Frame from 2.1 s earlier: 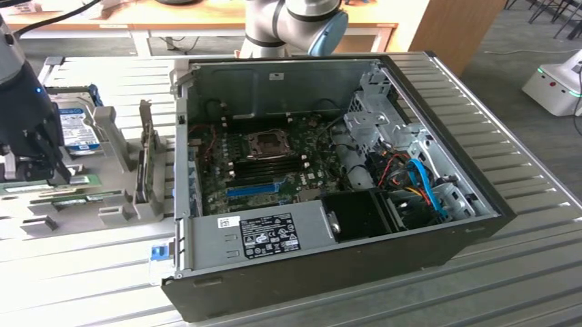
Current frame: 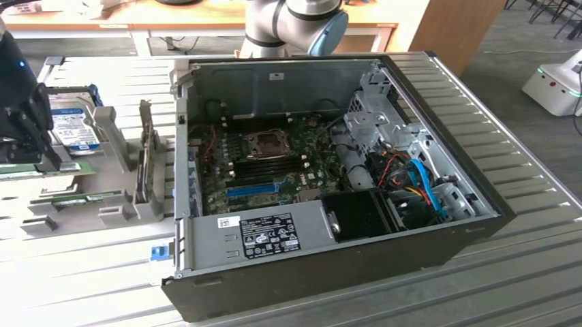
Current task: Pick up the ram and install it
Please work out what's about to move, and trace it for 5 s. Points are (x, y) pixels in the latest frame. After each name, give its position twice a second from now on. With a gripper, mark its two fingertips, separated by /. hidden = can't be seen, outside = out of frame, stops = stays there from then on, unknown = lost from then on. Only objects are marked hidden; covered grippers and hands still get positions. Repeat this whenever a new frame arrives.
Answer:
green RAM stick: (38, 172) (35, 167) (31, 163) (27, 158) (24, 154) (21, 150) (17, 145) (14, 141) (11, 137) (8, 133) (5, 130)
black robot gripper: (49, 171)/(50, 167) (45, 167)/(46, 163) (42, 163)/(43, 159) (38, 158)/(39, 154) (35, 154)/(36, 150) (31, 149)/(32, 145) (28, 144)/(29, 141) (24, 140)/(25, 137) (21, 136)/(22, 132) (18, 132)/(19, 128) (15, 129)/(16, 125)

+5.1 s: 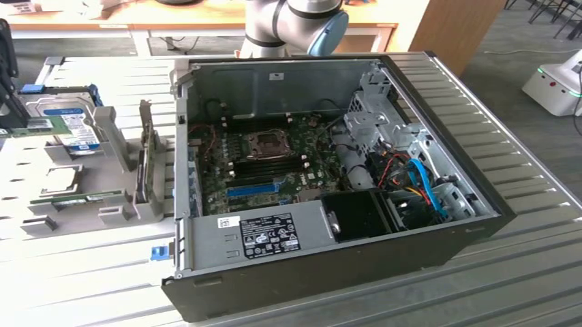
green RAM stick: (5, 129) (5, 128) (7, 128) (13, 127) (20, 127) (27, 126) (34, 125) (42, 125) (50, 124) (59, 124) (68, 123)
black robot gripper: (15, 128)/(15, 124) (15, 128)/(15, 124) (17, 128)/(18, 124) (25, 127)/(26, 124) (33, 127)/(34, 123) (42, 126)/(43, 122) (51, 125)/(52, 122) (60, 125)/(61, 121) (69, 124)/(70, 121) (79, 124)/(80, 120) (88, 123)/(89, 119)

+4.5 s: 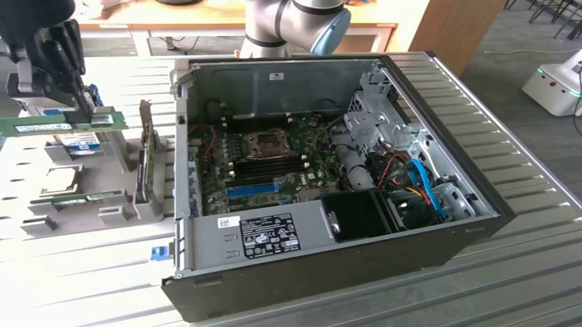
green RAM stick: (59, 124) (68, 123) (78, 122) (89, 122) (100, 121) (110, 120) (120, 120) (130, 119) (141, 118) (151, 118) (160, 117)
black robot gripper: (79, 124)/(80, 120) (88, 123)/(89, 119) (98, 122)/(99, 119) (108, 122)/(109, 118) (119, 121)/(120, 117) (129, 120)/(130, 117) (139, 120)/(140, 116) (149, 119)/(150, 115) (159, 118)/(160, 115) (169, 118)/(170, 114) (179, 117)/(179, 113)

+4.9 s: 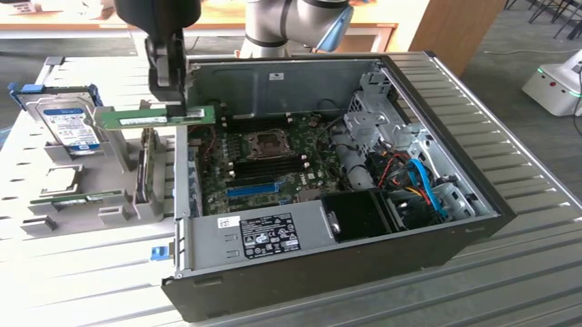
green RAM stick: (158, 117) (169, 116) (180, 116) (190, 115) (201, 114) (209, 114) (217, 114) (226, 113) (232, 113) (239, 112) (246, 112)
black robot gripper: (176, 117)/(177, 114) (187, 116)/(188, 113) (198, 115)/(199, 112) (209, 114)/(209, 111) (220, 114)/(220, 110) (228, 113)/(228, 109) (236, 113)/(236, 109) (245, 112)/(245, 108) (251, 112)/(251, 108) (258, 111)/(258, 108) (266, 111)/(266, 107)

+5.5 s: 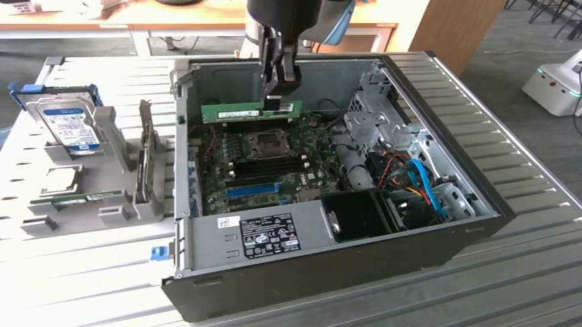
green RAM stick: (252, 112) (258, 111) (263, 111) (266, 111) (266, 112) (266, 114) (266, 118) stops
black robot gripper: (271, 111)/(271, 107) (277, 111)/(277, 107) (283, 110)/(283, 106) (286, 110)/(286, 106) (286, 111)/(286, 107) (285, 113)/(285, 109) (285, 116)/(285, 113) stops

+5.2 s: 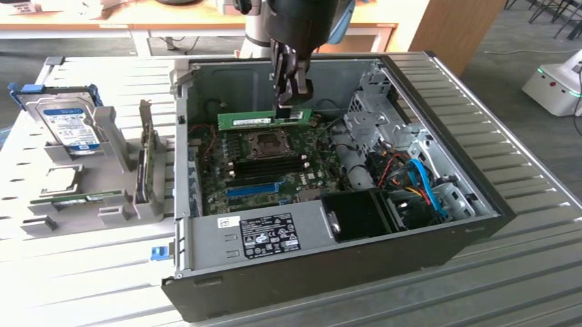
green RAM stick: (265, 120) (264, 116) (263, 113) (262, 109) (261, 106) (260, 105) (261, 104) (264, 104) (268, 104) (272, 104) (273, 104)
black robot gripper: (283, 118)/(283, 114) (282, 115)/(282, 111) (281, 112)/(281, 108) (280, 108)/(280, 105) (278, 105)/(278, 102) (278, 104)/(278, 100) (279, 104)/(279, 100) (281, 103)/(281, 100) (286, 103)/(286, 99) (289, 103)/(289, 99) (291, 103)/(291, 99)

